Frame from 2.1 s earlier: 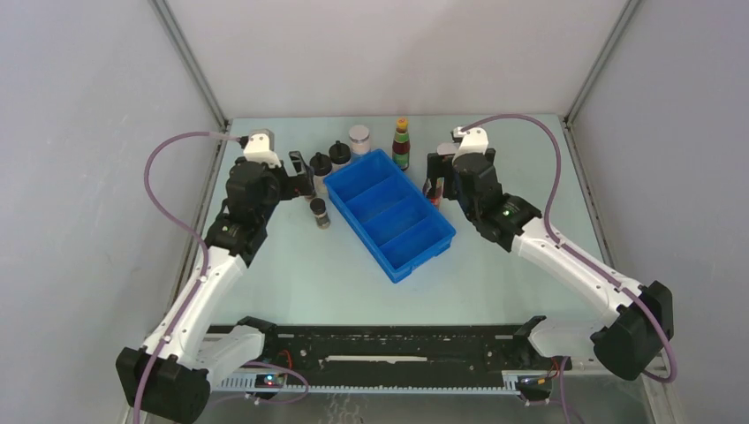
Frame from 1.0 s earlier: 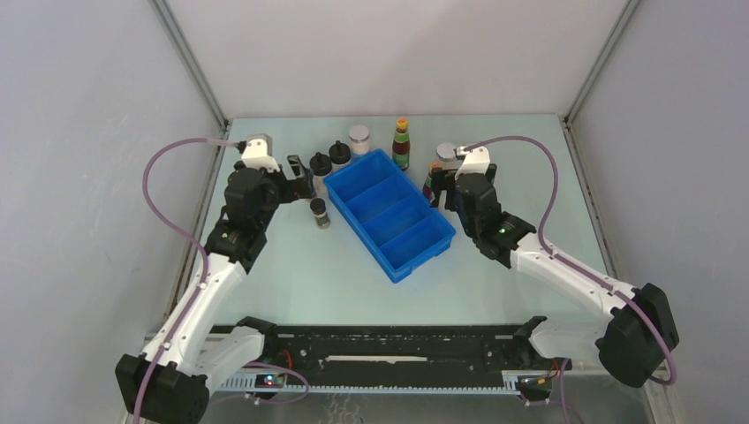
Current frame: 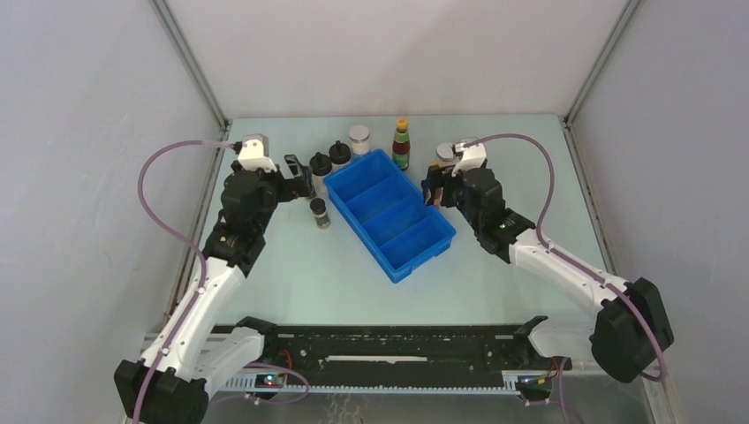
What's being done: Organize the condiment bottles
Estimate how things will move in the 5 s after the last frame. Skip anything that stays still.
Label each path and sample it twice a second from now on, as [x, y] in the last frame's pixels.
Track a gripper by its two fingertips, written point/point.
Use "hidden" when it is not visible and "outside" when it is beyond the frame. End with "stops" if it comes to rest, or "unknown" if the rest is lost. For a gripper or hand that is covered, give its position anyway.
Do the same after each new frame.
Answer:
robot's right gripper: [424, 182]/[454, 177] [422, 185]/[451, 180] [422, 171]/[448, 166] [424, 171]/[445, 167] [430, 170]/[441, 168] [429, 171]/[440, 168] [426, 174]/[444, 170] [425, 175]/[448, 170] [422, 169]/[441, 165] stops

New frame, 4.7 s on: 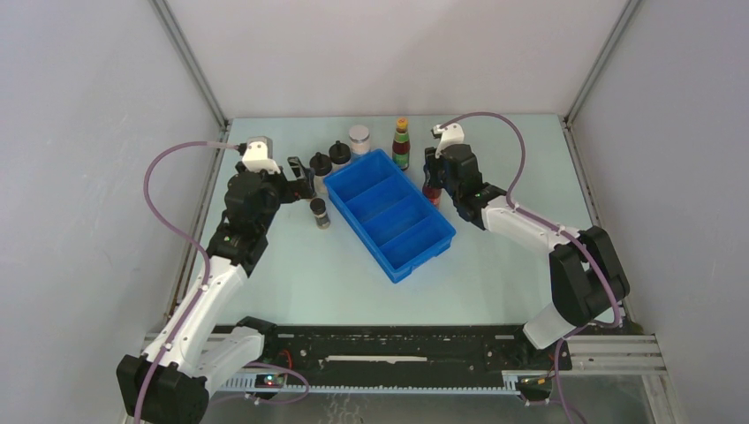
red sauce bottle with yellow cap: [433, 187] [434, 188] [435, 189] [435, 182] [437, 169] [428, 163] [406, 161] [374, 158] [361, 157] [366, 153] [376, 151]
robot's right gripper: [426, 168]/[438, 165] [427, 168]/[438, 165] [428, 168]/[439, 165] [426, 156]/[438, 153] [430, 140]/[442, 136] [426, 136]/[439, 132] [394, 131]/[406, 125] [356, 134]/[367, 128] [345, 131]/[356, 125] [354, 126]/[365, 121] [365, 124]/[376, 119]

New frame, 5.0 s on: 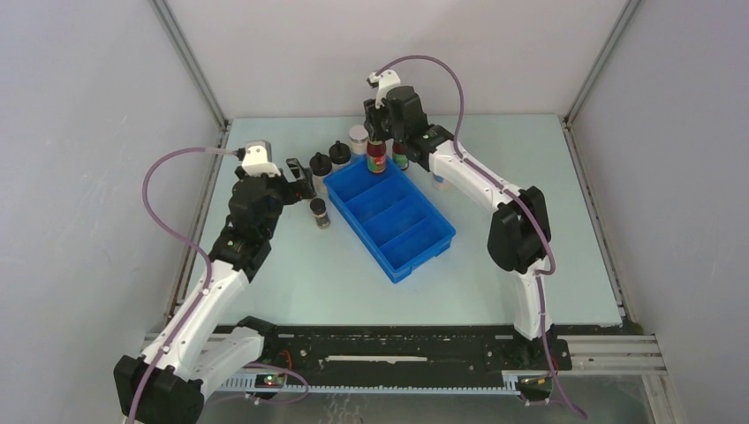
red sauce bottle with yellow cap: [377, 151] [373, 158] [373, 161] [369, 164] [352, 176] [350, 178] stops
robot's right gripper: [365, 124]/[376, 120] [364, 133]/[374, 129] [364, 134]/[374, 130] [360, 139]/[370, 135] [339, 155]/[348, 149] [334, 161]/[344, 155] [334, 164]/[344, 158] [325, 165]/[345, 152] [324, 135]/[348, 121] [347, 107]/[373, 97] [347, 126]/[370, 116]

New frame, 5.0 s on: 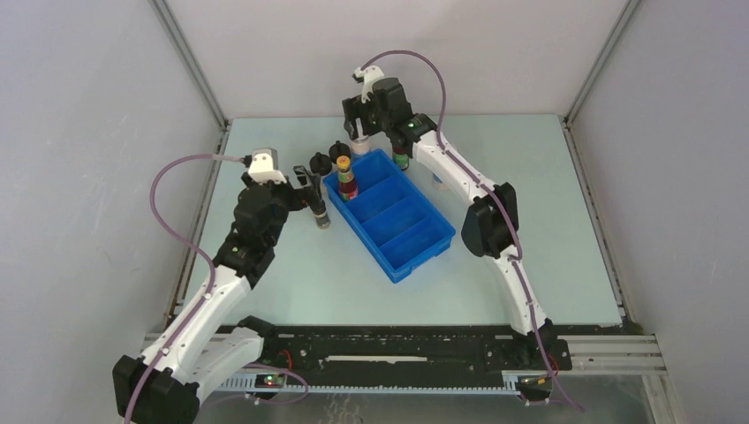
white jar with silver lid: [360, 145] [360, 145] [360, 145] [360, 145] [360, 145] [360, 145] [360, 145] [360, 145] [360, 145] [362, 138] [363, 129]
robot's right gripper: [347, 126]/[370, 116] [346, 136]/[369, 126] [347, 136]/[369, 126] [348, 143]/[370, 133] [349, 139]/[370, 130] [350, 140]/[369, 131] [351, 139]/[368, 132] [350, 139]/[367, 131] [352, 139]/[368, 131] [352, 130]/[369, 122] [352, 119]/[370, 110]

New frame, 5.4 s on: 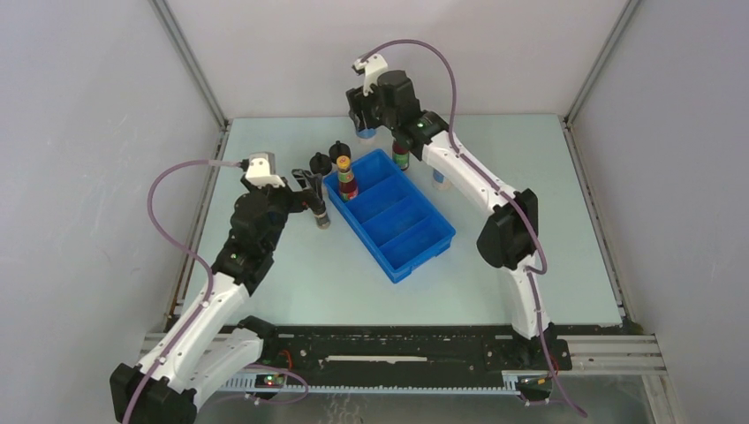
white jar with silver lid: [364, 122] [382, 160] [396, 189] [397, 204] [393, 209] [384, 216] [378, 221] stops
robot's right gripper: [351, 113]/[370, 103] [370, 146]/[390, 134] [381, 179]/[401, 166] [384, 195]/[404, 182] [381, 199]/[401, 186] [372, 206]/[391, 193] [366, 211]/[384, 199] [365, 216]/[383, 203] [365, 219]/[383, 207] [365, 223]/[382, 211] [363, 225]/[383, 211]

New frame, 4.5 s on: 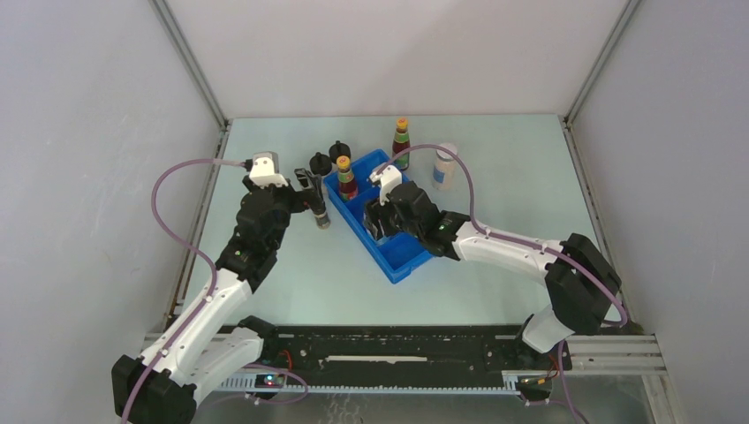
robot's left gripper: [285, 180]/[318, 176] [285, 180]/[318, 176] [285, 180]/[318, 176] [285, 182]/[318, 178] [282, 164]/[317, 159] [272, 160]/[305, 152] [276, 163]/[307, 153] [275, 159]/[304, 146] [275, 154]/[302, 139] [276, 144]/[302, 130] [272, 127]/[304, 123]
robot's right gripper: [365, 223]/[382, 211] [362, 225]/[382, 211] [361, 225]/[382, 210] [354, 209]/[377, 193] [338, 141]/[363, 126] [347, 124]/[368, 114] [345, 138]/[363, 129] [345, 145]/[361, 137] [344, 147]/[360, 141] [346, 148]/[362, 142] [358, 123]/[378, 117]

